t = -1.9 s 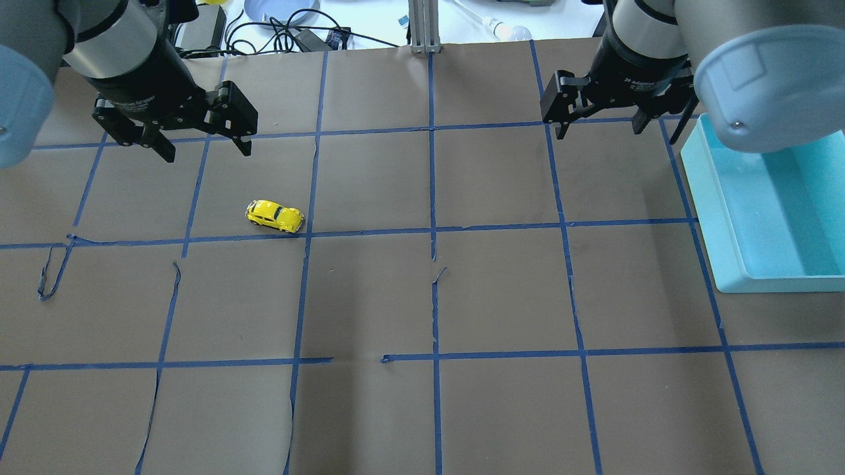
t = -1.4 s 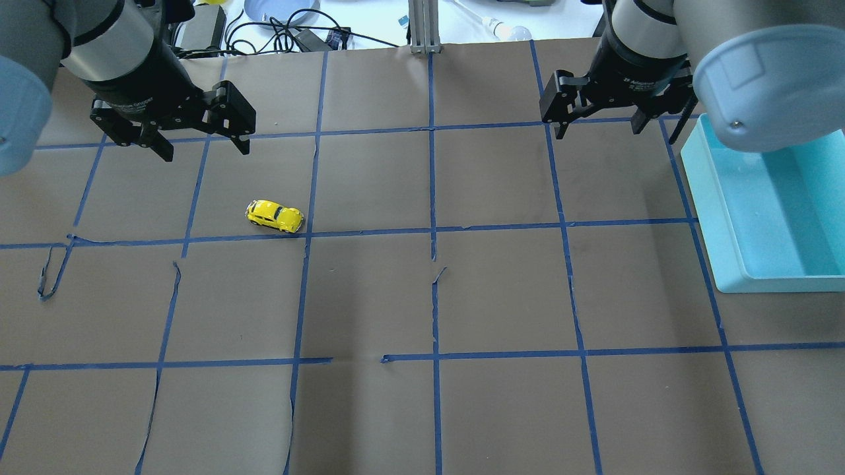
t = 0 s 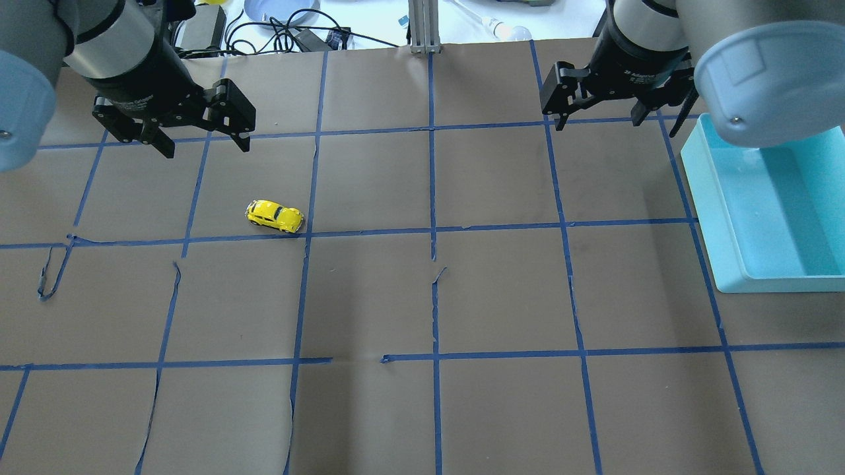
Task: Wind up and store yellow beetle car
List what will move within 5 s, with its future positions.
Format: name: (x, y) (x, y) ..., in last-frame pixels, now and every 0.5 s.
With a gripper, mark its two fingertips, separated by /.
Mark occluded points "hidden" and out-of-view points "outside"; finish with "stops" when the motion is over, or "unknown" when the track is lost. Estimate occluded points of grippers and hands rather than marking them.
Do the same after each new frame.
robot's left gripper: (173, 154)/(242, 146) (172, 154)/(241, 147) (171, 153)/(240, 146) (172, 149)/(241, 144) (181, 142)/(240, 155) (221, 158)/(254, 191) (250, 178)/(253, 221) (269, 180)/(258, 217) (275, 185)/(262, 220) (272, 193)/(260, 227) (272, 198)/(262, 224)

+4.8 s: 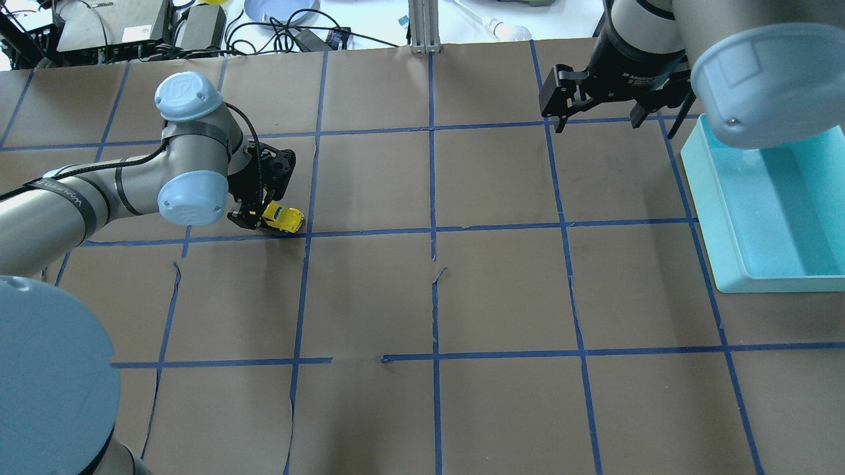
yellow toy beetle car: (275, 216) (276, 212) (276, 210) (277, 208) (276, 208) (269, 210) (253, 211) (235, 212) (217, 214) (234, 215) (272, 215)
robot's left gripper: (272, 196)/(261, 226) (270, 201)/(264, 219) (267, 190)/(262, 208) (269, 194)/(267, 212) (270, 197)/(267, 215) (263, 198)/(261, 216) (246, 202)/(244, 219) (228, 202)/(225, 220) (209, 204)/(205, 222) (200, 206)/(196, 224) (200, 195)/(192, 230)

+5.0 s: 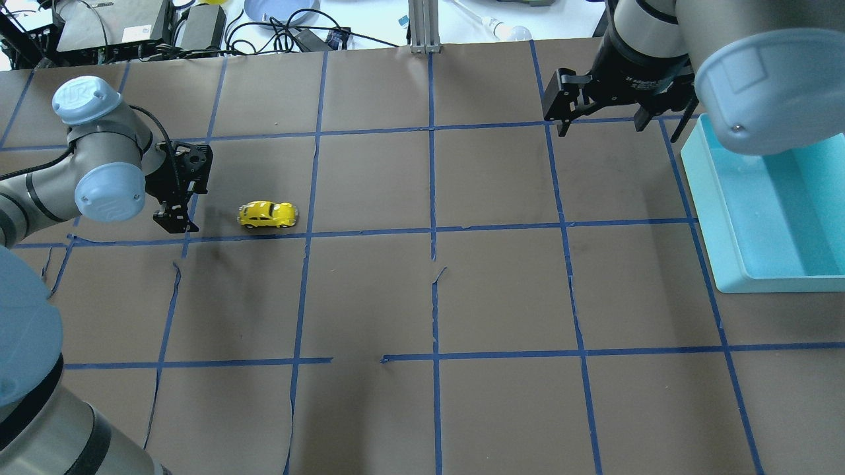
yellow toy beetle car: (267, 215) (424, 216) (581, 216) (659, 216) stops
robot's left gripper: (199, 195)/(192, 230) (202, 187)/(198, 222) (233, 157)/(247, 191) (244, 137)/(286, 162) (196, 125)/(257, 140) (173, 140)/(243, 142) stops
robot's right gripper: (563, 129)/(634, 125) (563, 129)/(634, 125) (562, 130)/(633, 125) (563, 130)/(634, 126) (562, 130)/(633, 125) (561, 151)/(630, 146) (535, 177)/(598, 177) (520, 201)/(575, 200) (546, 229)/(584, 202) (577, 235)/(588, 193) (646, 229)/(639, 185)

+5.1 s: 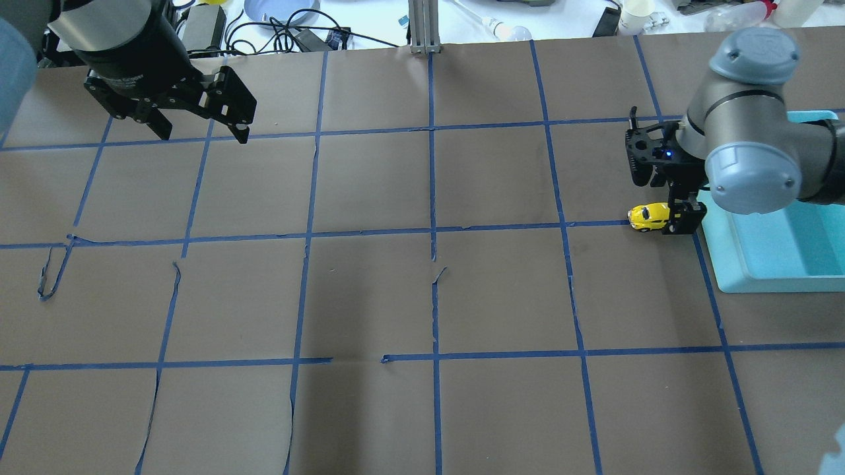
yellow toy beetle car: (659, 216) (659, 216) (659, 216) (659, 216) (659, 216) (646, 205) (636, 175) (687, 145) (755, 151) (800, 179) (787, 201)
robot's right gripper: (665, 230)/(656, 186) (696, 244)/(683, 200) (685, 235)/(672, 191) (673, 240)/(663, 197) (663, 239)/(654, 200) (656, 229)/(651, 208) (631, 185)/(625, 164) (681, 146)/(675, 123) (772, 159)/(766, 136) (808, 188)/(799, 166) (792, 211)/(783, 190)

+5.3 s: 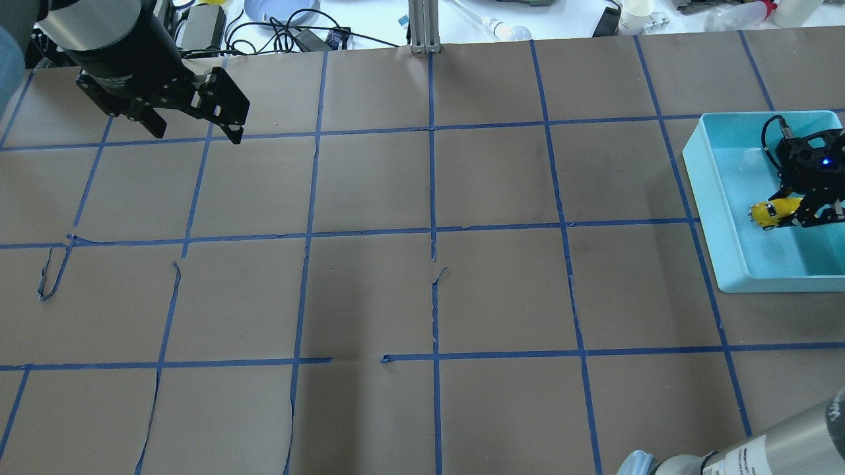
yellow toy beetle car: (780, 212) (772, 219) (767, 223) stops
robot's right gripper: (785, 221)/(776, 200) (773, 231)/(765, 210) (773, 233)/(763, 209) (781, 239)/(765, 196) (786, 231)/(771, 187) (819, 195)/(809, 143) outside (784, 140)/(800, 82) (592, 136)/(641, 92) (555, 123)/(617, 87) (565, 109)/(638, 88)

